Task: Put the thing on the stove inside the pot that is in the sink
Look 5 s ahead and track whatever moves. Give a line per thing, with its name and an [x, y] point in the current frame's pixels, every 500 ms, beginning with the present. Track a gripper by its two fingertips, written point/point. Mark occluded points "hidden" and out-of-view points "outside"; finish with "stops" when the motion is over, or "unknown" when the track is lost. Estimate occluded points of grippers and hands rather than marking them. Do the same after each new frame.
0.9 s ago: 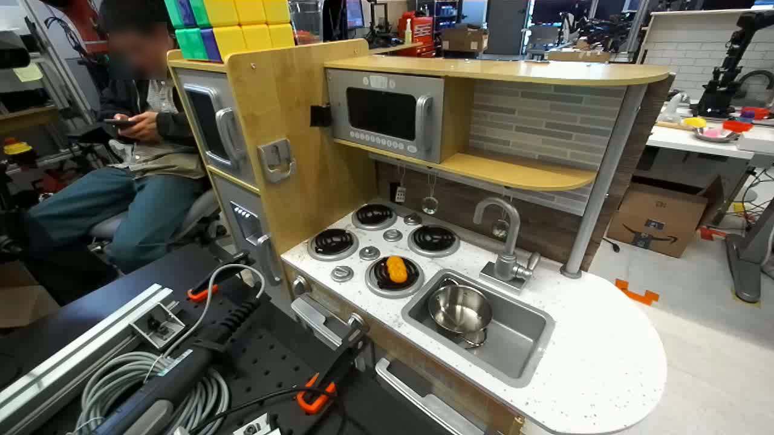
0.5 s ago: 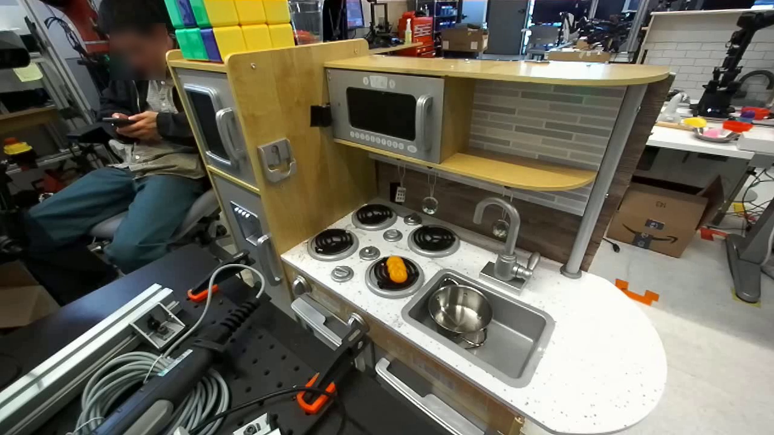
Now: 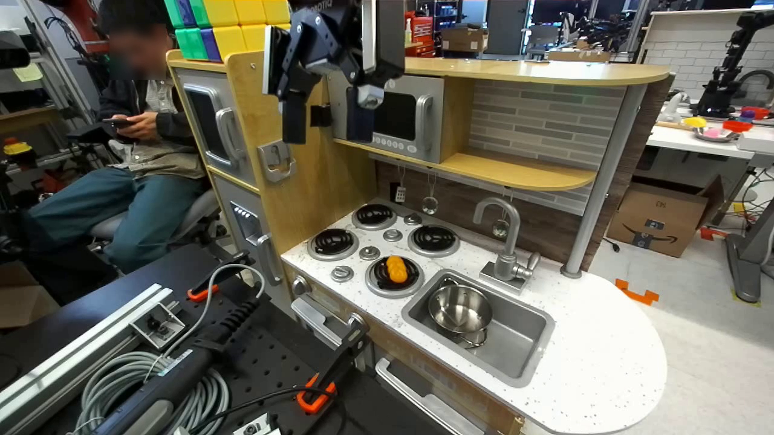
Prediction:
gripper: [361, 139]/[299, 143] [367, 133]/[301, 139] [328, 172]/[259, 149] [263, 180]/[230, 138] [326, 182]/[307, 144] [359, 184]/[342, 147] [376, 194]/[351, 163] [402, 218]/[372, 198] [405, 222]/[372, 204] [418, 226]/[375, 218] [425, 234]/[383, 230]

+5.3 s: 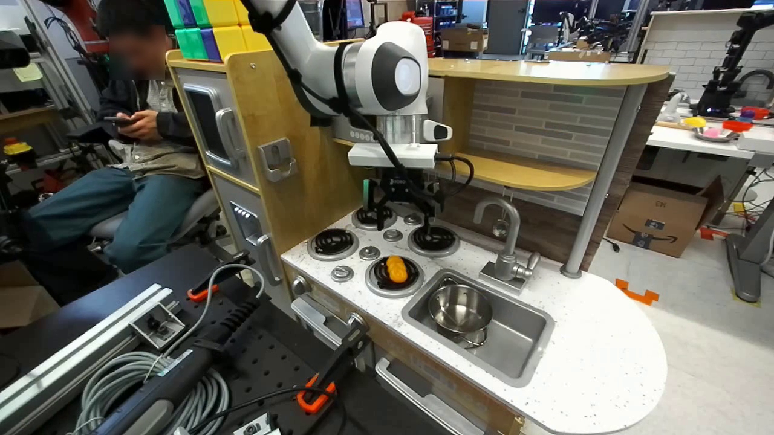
orange toy food piece: [397, 269] [397, 269] [397, 269] [397, 269] [393, 268] [397, 260] [417, 257] [438, 275] [453, 292] [455, 305] [451, 315]
gripper: [426, 233]/[384, 230] [430, 242]/[390, 239] [422, 250]/[384, 248] [413, 259]/[375, 259] [408, 268]/[380, 269] [401, 266]/[384, 267] [446, 257]/[427, 253] [467, 295]/[448, 287] [462, 306]/[447, 296] [467, 316]/[452, 304] [479, 312]/[447, 290]

